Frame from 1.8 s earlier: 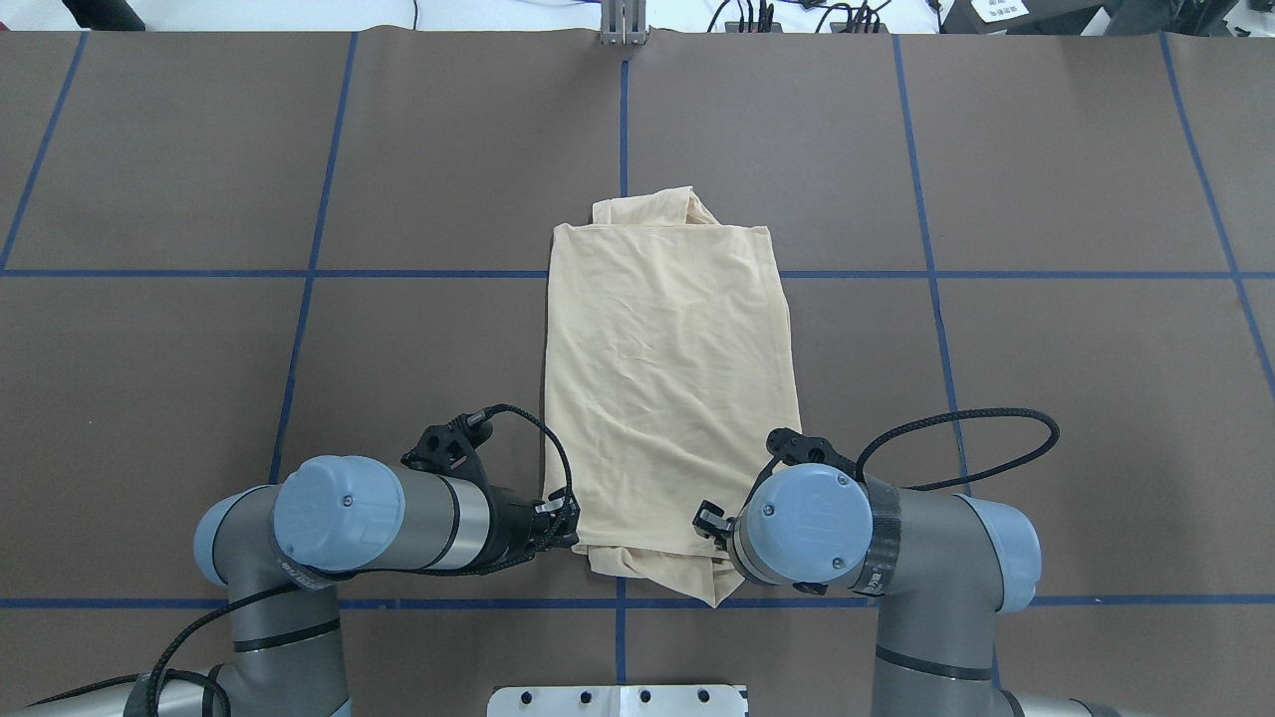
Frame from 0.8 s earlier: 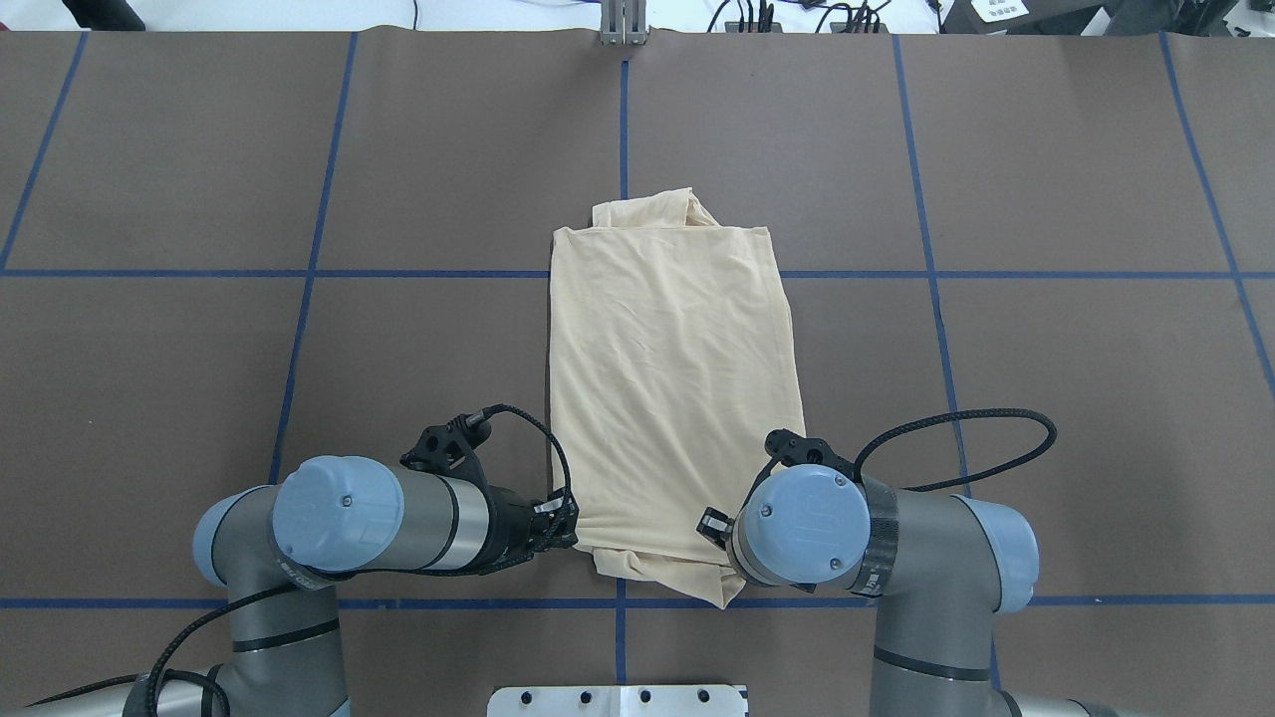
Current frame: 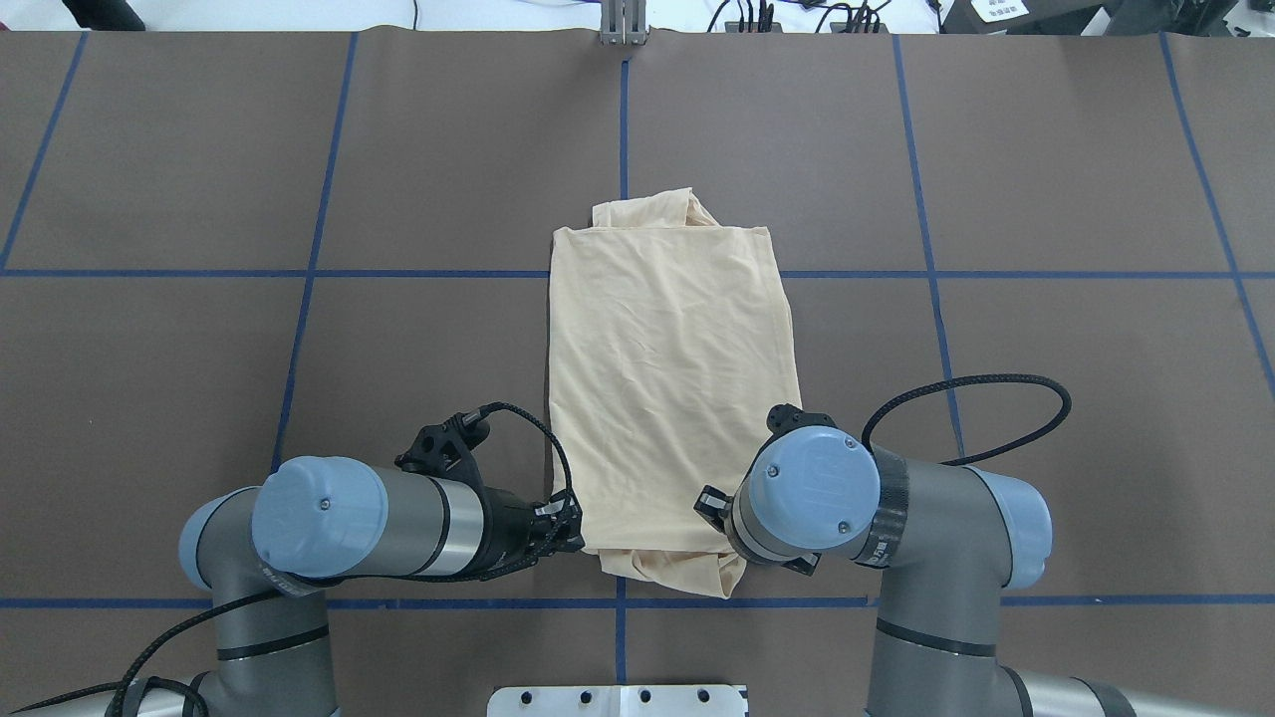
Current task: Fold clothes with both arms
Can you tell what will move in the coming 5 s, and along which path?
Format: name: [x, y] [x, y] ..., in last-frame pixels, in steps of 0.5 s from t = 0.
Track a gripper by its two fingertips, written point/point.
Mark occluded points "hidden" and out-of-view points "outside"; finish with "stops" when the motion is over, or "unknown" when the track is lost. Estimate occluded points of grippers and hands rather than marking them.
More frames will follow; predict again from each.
cream shirt: [671, 396] [671, 435] [669, 424] [668, 400] [671, 363] [668, 350] stops
robot's left gripper: [575, 540]/[577, 539] [584, 585]/[586, 583] [585, 607]/[587, 606] [568, 501]/[570, 500] [563, 355]/[565, 354] [562, 306]/[564, 304] [559, 285]/[560, 284] [557, 284]/[559, 283] [565, 281]/[568, 279] [545, 291]/[577, 264] [463, 298]/[515, 253]
robot's right gripper: [742, 540]/[745, 541] [738, 589]/[740, 590] [736, 597]/[739, 599] [742, 484]/[744, 485] [734, 380]/[736, 381] [720, 314]/[722, 316] [721, 285]/[724, 286] [731, 289]/[733, 291] [722, 286]/[725, 289] [704, 274]/[736, 295] [668, 272]/[733, 311]

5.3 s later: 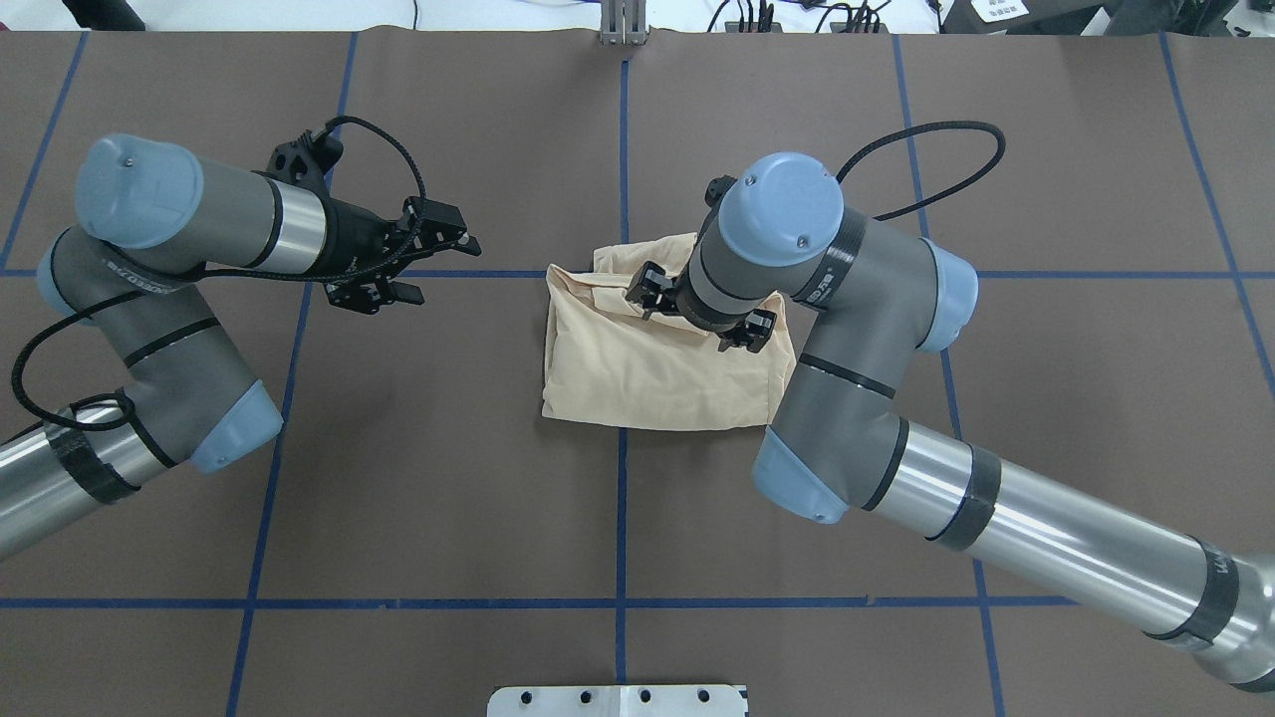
robot's left gripper: [422, 295]/[474, 251] [383, 295]/[436, 254] [381, 295]/[434, 254] [377, 297]/[430, 256] [376, 297]/[430, 256] [376, 297]/[429, 256] [374, 297]/[427, 256] [372, 293]/[425, 252] [368, 289]/[421, 247] [347, 273]/[400, 232] [225, 236]/[281, 209]
robot's right gripper: [650, 315]/[719, 342] [643, 339]/[715, 343] [629, 320]/[698, 322] [619, 258]/[688, 261] [632, 229]/[699, 233] [599, 214]/[669, 219] [593, 259]/[664, 260] [599, 256]/[668, 255] [603, 244]/[669, 242] [602, 189]/[671, 191] [720, 179]/[796, 181]

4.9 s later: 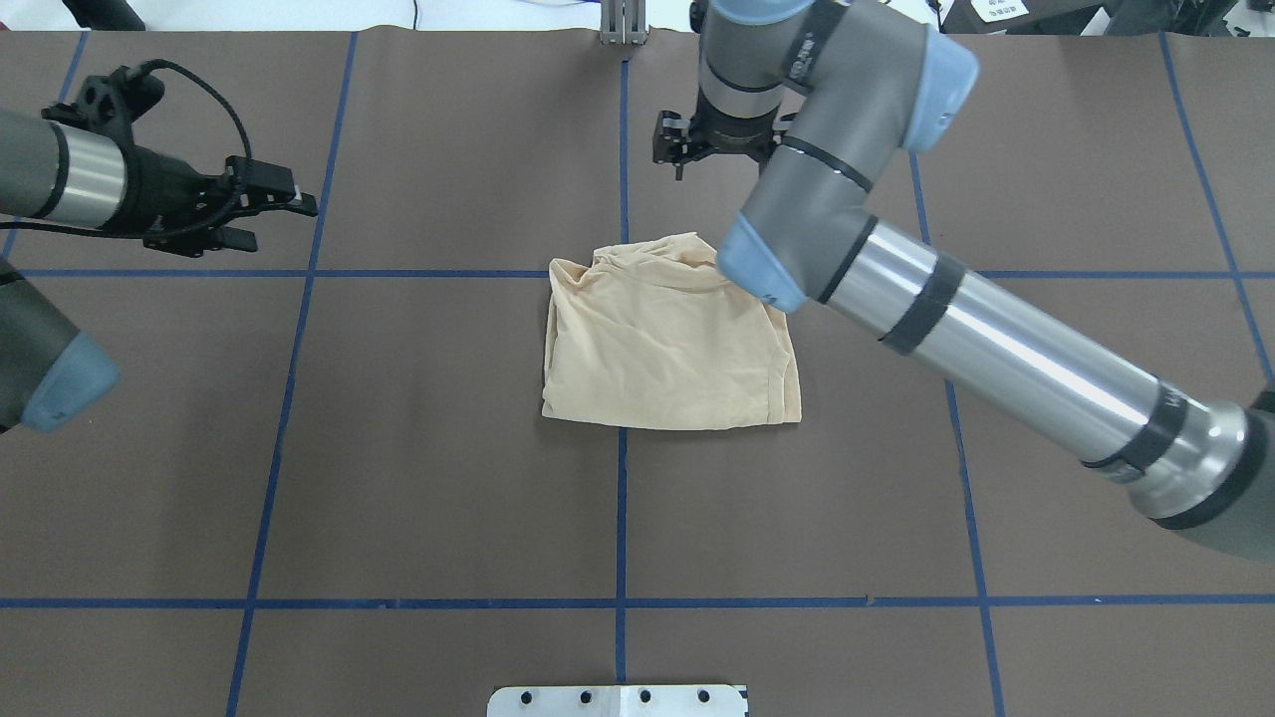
robot's left gripper: [259, 243]/[315, 211] [102, 219]/[166, 214] outside/[19, 208] outside outside outside outside outside outside stops
robot's right gripper: [682, 175]/[757, 176] [886, 197]/[965, 199] [1114, 219]/[1191, 206] [1258, 242]/outside outside outside outside outside outside outside outside

